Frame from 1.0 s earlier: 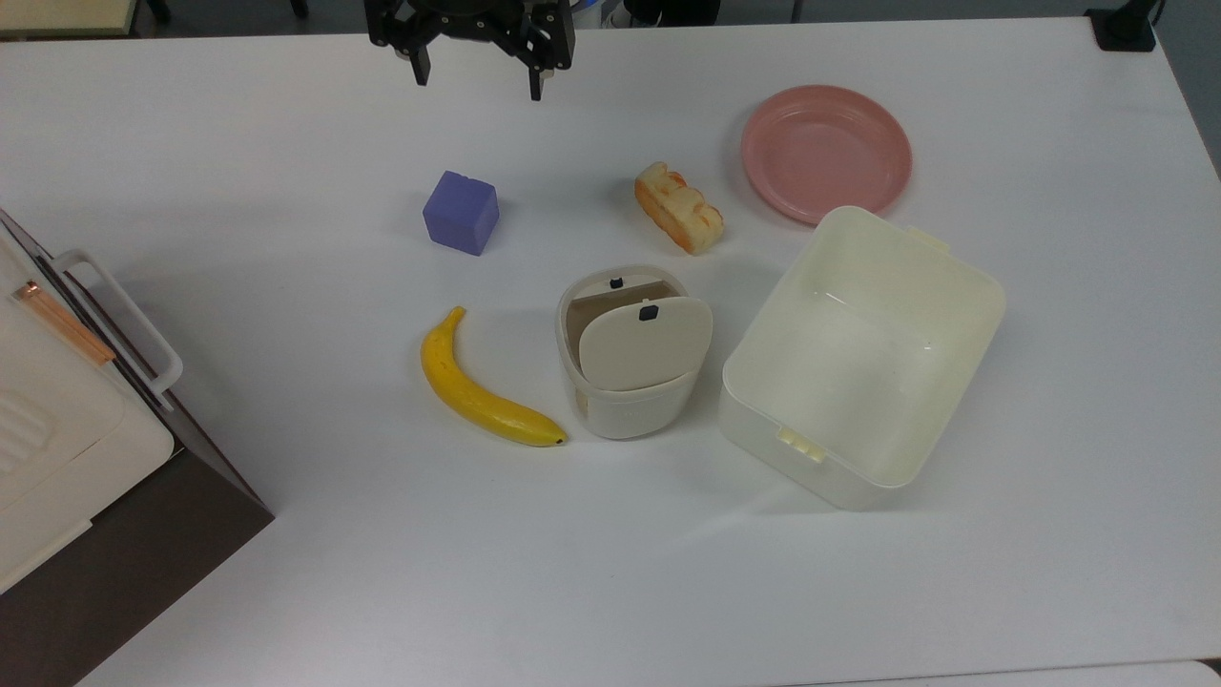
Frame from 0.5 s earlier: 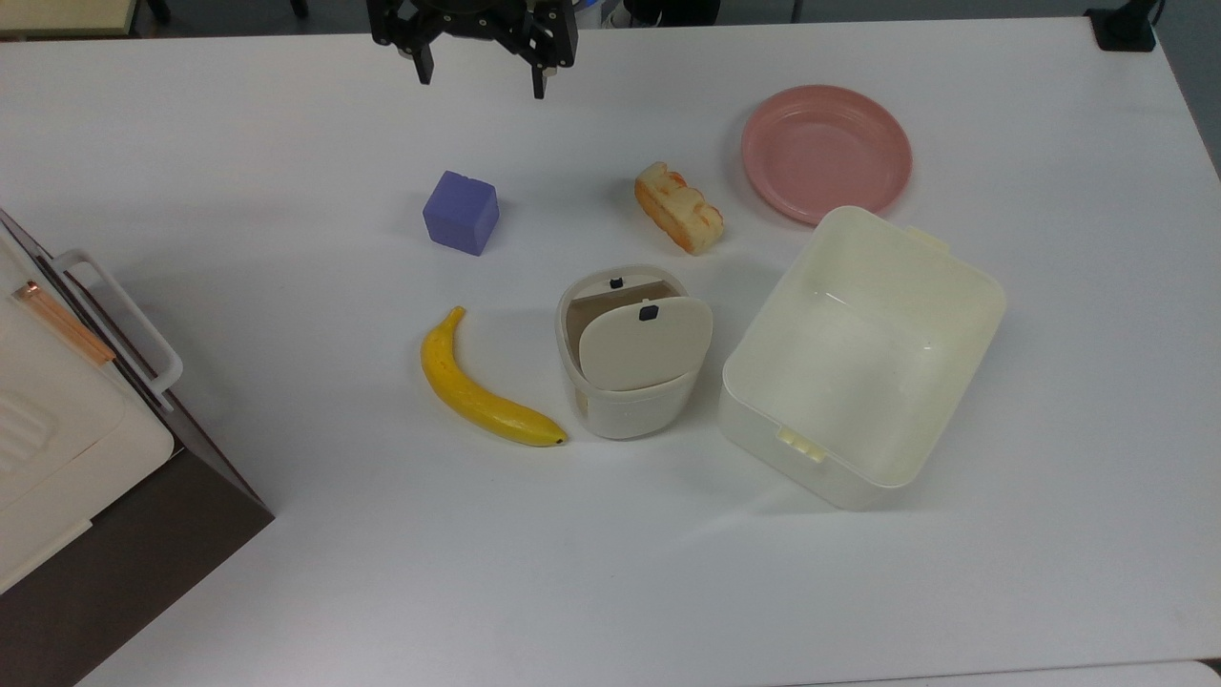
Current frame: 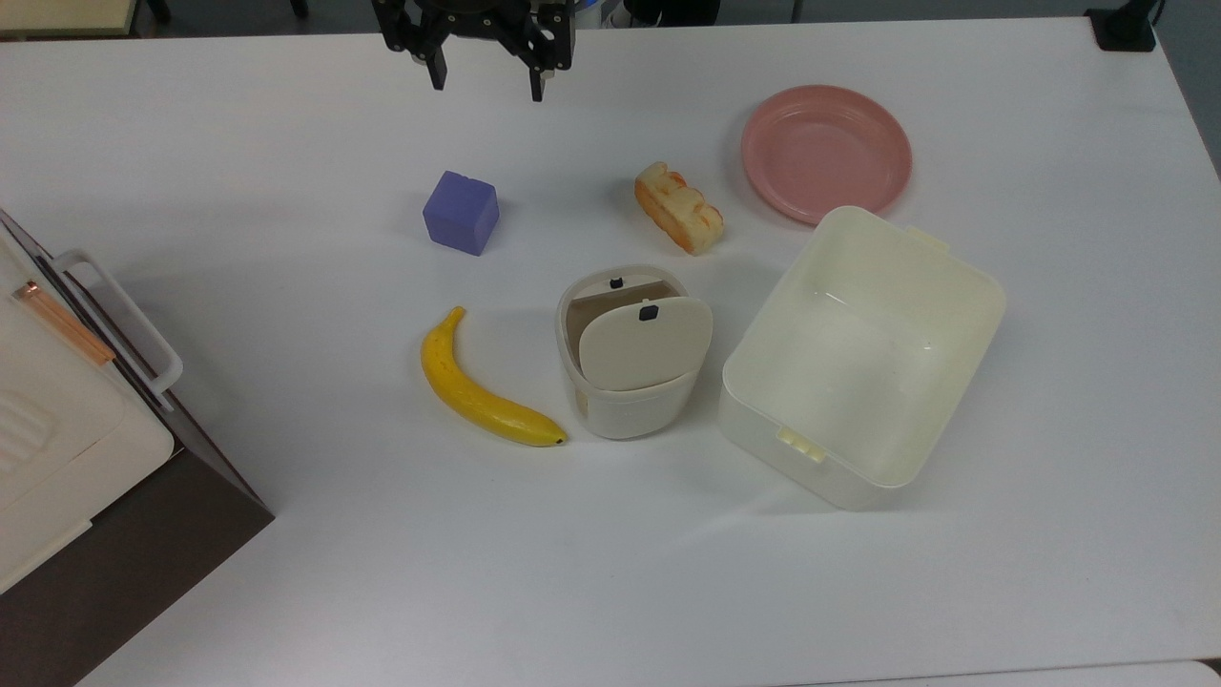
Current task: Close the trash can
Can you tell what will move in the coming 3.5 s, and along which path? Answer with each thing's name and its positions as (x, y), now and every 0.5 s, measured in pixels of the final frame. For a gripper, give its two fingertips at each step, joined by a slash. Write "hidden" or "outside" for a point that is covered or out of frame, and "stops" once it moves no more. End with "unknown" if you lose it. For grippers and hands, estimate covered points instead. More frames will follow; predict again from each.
gripper: (449, 90)/(538, 100) (512, 180)/(519, 180) (597, 350)/(598, 349) (630, 335)/(631, 335) (647, 307)/(648, 307) (640, 317)/(641, 317) (649, 317)/(650, 317) (626, 299)/(630, 299)

